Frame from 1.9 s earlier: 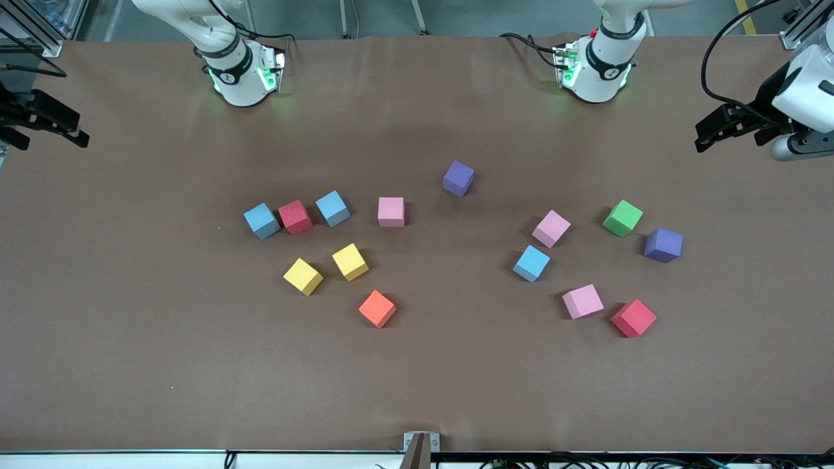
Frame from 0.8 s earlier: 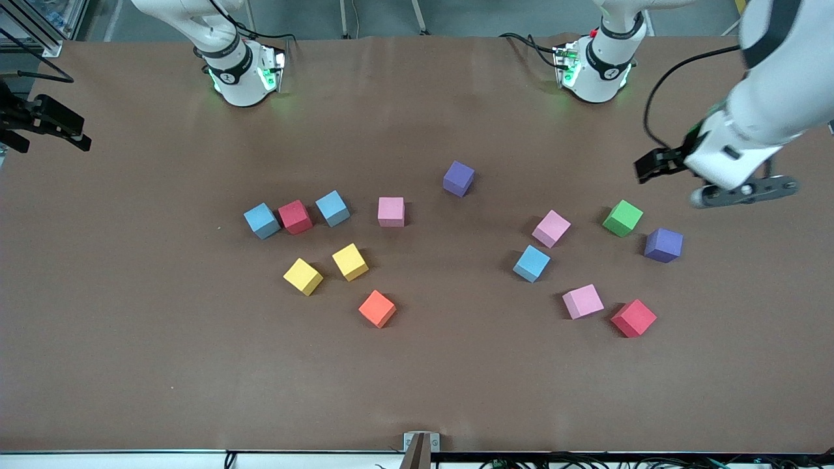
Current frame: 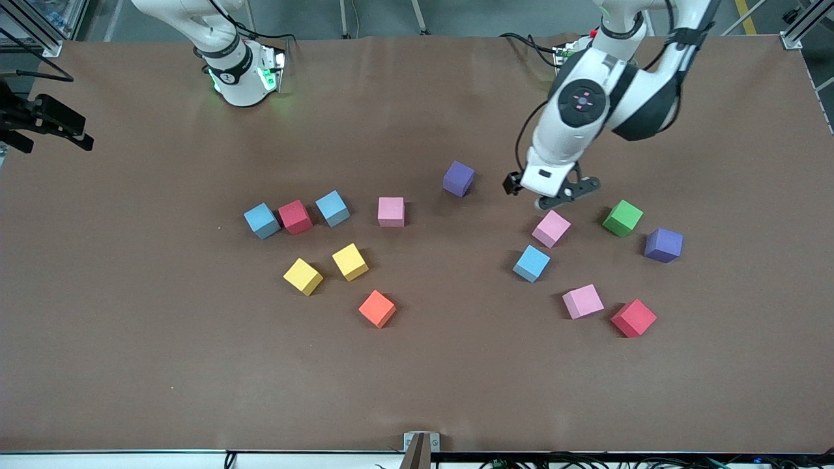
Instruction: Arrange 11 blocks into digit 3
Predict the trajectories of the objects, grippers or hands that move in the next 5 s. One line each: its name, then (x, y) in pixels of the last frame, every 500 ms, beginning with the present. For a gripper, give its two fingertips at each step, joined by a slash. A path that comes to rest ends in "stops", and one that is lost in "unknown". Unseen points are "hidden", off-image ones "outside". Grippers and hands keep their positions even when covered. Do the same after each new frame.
purple block: (457, 179) (457, 179) (457, 179) (457, 179) (457, 179) (457, 181) (447, 181) (433, 175) (425, 171) (419, 169) (417, 171)
robot's left gripper: (516, 193)/(551, 179) (463, 179)/(487, 158) (452, 179)/(471, 154) (451, 186)/(467, 159) (451, 187)/(466, 161) (451, 189)/(463, 169) (449, 188)/(460, 174) (421, 173)/(437, 163) (412, 167)/(431, 162) (410, 167)/(429, 166) (407, 168)/(427, 168)
robot's right gripper: (35, 149)/(90, 146) (35, 155)/(91, 153) (41, 184)/(93, 184) (116, 175)/(158, 194) (204, 158)/(226, 196) (293, 181)/(303, 220) (335, 202)/(340, 238) (363, 200)/(365, 234) (359, 205)/(359, 240) (347, 213)/(347, 248) (348, 212)/(348, 247)

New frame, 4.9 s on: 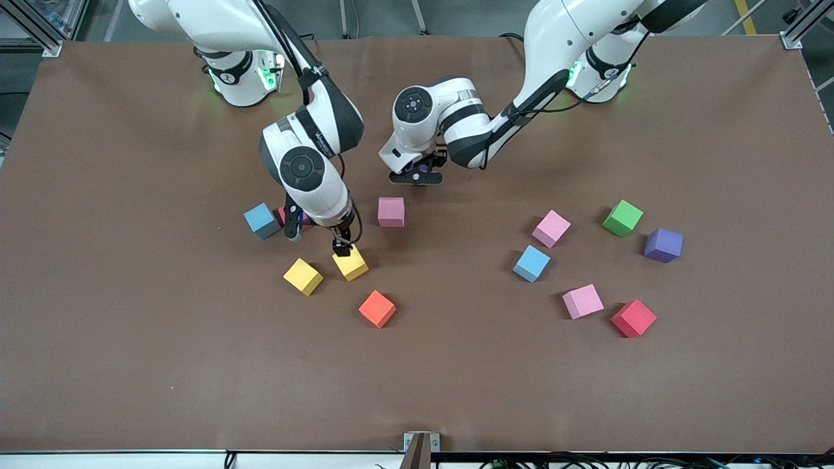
pink block: (391, 211) (391, 211) (391, 211) (391, 211) (391, 211) (391, 211) (391, 211) (391, 211) (392, 204) (392, 196) (392, 187)
light blue block: (532, 263) (532, 263) (532, 263) (532, 263) (532, 263) (532, 263) (532, 263) (532, 263) (532, 263) (529, 262) (513, 251)
robot's left gripper: (409, 167)/(429, 168) (408, 172)/(427, 173) (404, 173)/(431, 173) (400, 178)/(433, 177) (444, 210)/(480, 201) (527, 254)/(560, 234) (560, 276)/(583, 249) (530, 273)/(547, 243) (529, 276)/(545, 247) (529, 275)/(540, 251) (514, 266)/(520, 248)
robot's right gripper: (348, 212)/(348, 247) (349, 212)/(349, 247) (350, 211)/(350, 246) (356, 205)/(358, 239) (366, 201)/(365, 234) (382, 199)/(378, 232) (391, 193)/(388, 224) (392, 195)/(389, 223) (392, 200)/(391, 216) (390, 185)/(391, 201) (392, 177)/(393, 193)

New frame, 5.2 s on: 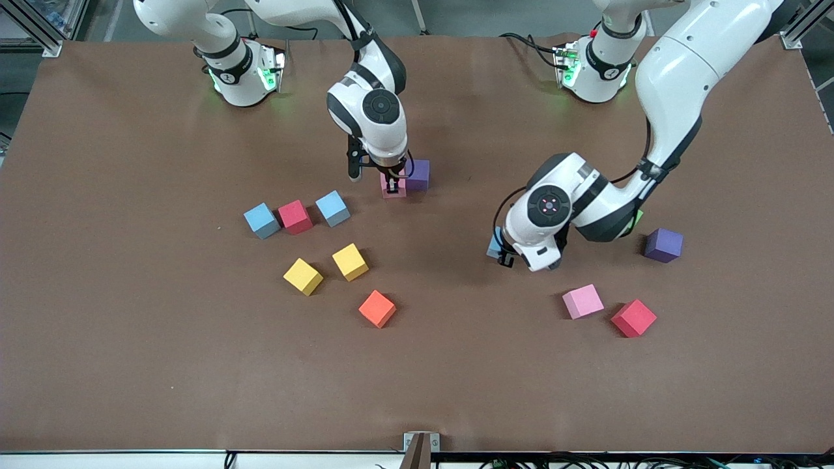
light blue block: (503, 244) (485, 216) (471, 198) (464, 188) (459, 185) (456, 184) (454, 182) (453, 180) (449, 175) stops
robot's left gripper: (503, 255)/(508, 236) (483, 225)/(482, 206) (473, 210)/(471, 191) (465, 196)/(463, 178) (460, 195)/(459, 177) (458, 193)/(457, 175) (455, 191)/(454, 173) (455, 192)/(454, 174) (450, 184)/(450, 166) stops
robot's right gripper: (393, 174)/(394, 189) (392, 170)/(392, 185) (390, 170)/(390, 185) (393, 166)/(392, 181) (394, 163)/(394, 178) (397, 164)/(396, 179) (397, 164)/(397, 179) (397, 164)/(397, 179) (397, 159)/(397, 184) (397, 156)/(397, 185) (391, 149)/(392, 179)

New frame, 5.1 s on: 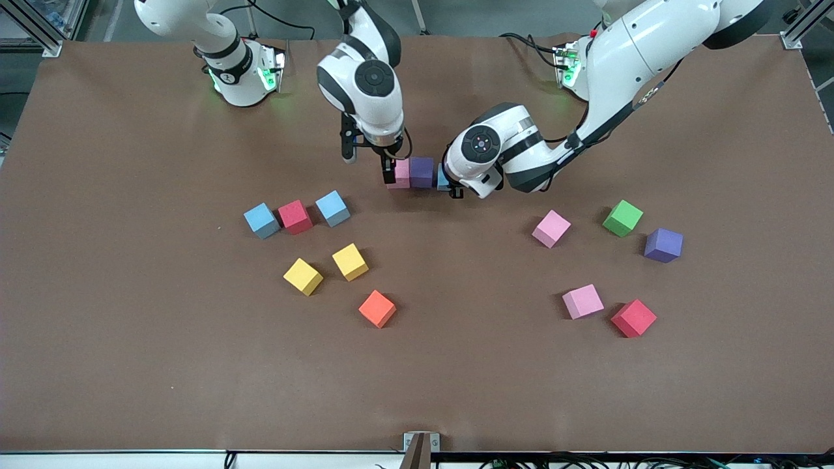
yellow block: (351, 262) (351, 262) (351, 262) (351, 262) (351, 262) (351, 262) (351, 262) (352, 263) (357, 262) (371, 243) (387, 219)
robot's left gripper: (451, 186)/(450, 168) (446, 183)/(446, 166) (446, 185)/(445, 168) (444, 185)/(443, 167) (443, 186)/(442, 168) (443, 190)/(441, 163) (437, 190)/(435, 158) (437, 192)/(435, 157) (480, 243)/(484, 203) (561, 274)/(580, 237) (612, 268)/(648, 242)
robot's right gripper: (389, 148)/(391, 179) (363, 163)/(367, 197) (337, 205)/(350, 237) (343, 233)/(360, 261) (342, 240)/(358, 268) (343, 249)/(356, 274) (343, 253)/(354, 273) (342, 257)/(357, 269) (346, 259)/(366, 263) (365, 238)/(385, 238) (377, 214)/(397, 215)

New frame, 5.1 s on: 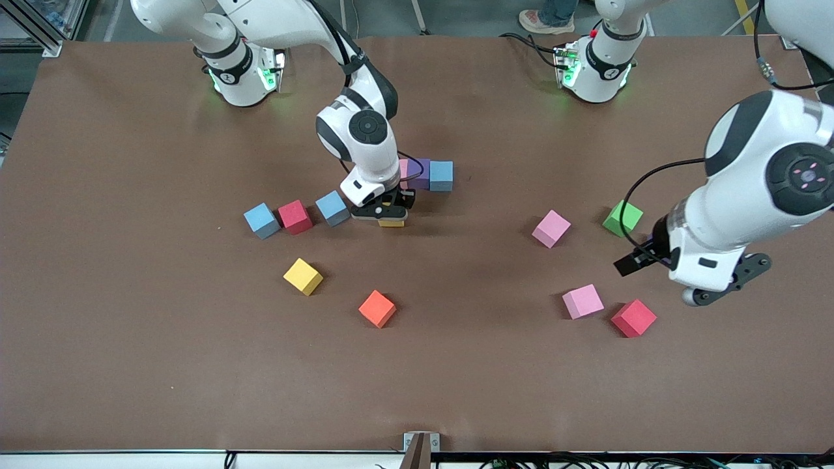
yellow block: (391, 212) (390, 203) (391, 201) stops
robot's left gripper: (623, 266)/(663, 243) (673, 238)/(724, 225) (699, 195)/(755, 188) (690, 157)/(746, 152) (686, 152)/(742, 147) stops
robot's right gripper: (380, 211)/(400, 212) (380, 201)/(399, 201) (381, 200)/(399, 201) stops

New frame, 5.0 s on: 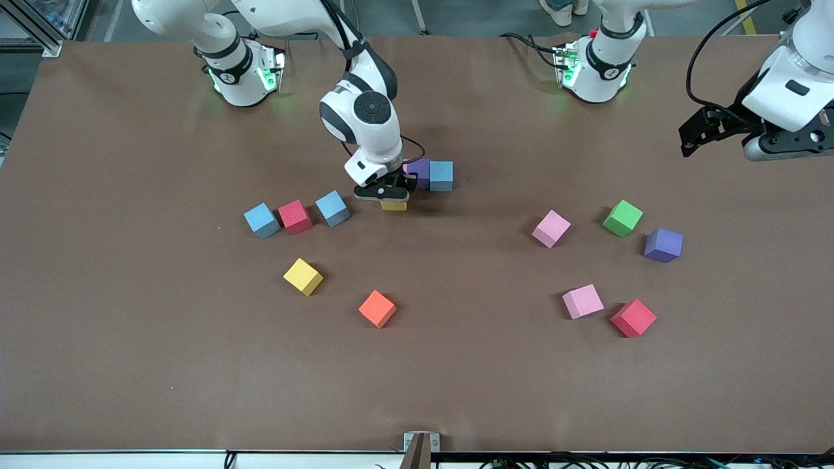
robot's left gripper: (685, 153)/(740, 149) (683, 156)/(738, 151) (681, 161)/(736, 156) (679, 164)/(733, 159) (627, 215)/(670, 203) (581, 229)/(610, 208) (549, 240)/(573, 217) (542, 237)/(567, 215) (539, 242)/(562, 220) (543, 244)/(557, 230) (539, 249)/(552, 235)
robot's right gripper: (384, 195)/(402, 196) (384, 195)/(402, 196) (378, 193)/(407, 195) (377, 194)/(409, 196) (374, 198)/(407, 201) (347, 214)/(380, 223) (294, 221)/(326, 238) (274, 220)/(302, 242) (295, 210)/(314, 236) (313, 198)/(330, 224) (317, 191)/(335, 216)

